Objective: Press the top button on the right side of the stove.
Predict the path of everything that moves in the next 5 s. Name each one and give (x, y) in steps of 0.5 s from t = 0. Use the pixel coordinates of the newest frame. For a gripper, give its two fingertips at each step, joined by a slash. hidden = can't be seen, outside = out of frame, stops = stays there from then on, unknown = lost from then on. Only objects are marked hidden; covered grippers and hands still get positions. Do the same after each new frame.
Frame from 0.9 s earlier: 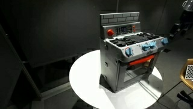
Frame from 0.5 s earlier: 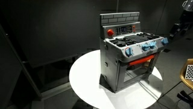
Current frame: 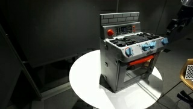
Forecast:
black robot gripper: (167, 35)/(178, 32) (158, 26)/(168, 25) (146, 27)/(156, 26) (137, 29)/(148, 27) (135, 27)/(145, 26) (134, 27)/(144, 25) (134, 27)/(144, 25) (141, 26)/(152, 24) (151, 24)/(162, 22) (164, 22)/(176, 20) (169, 22)/(180, 20)

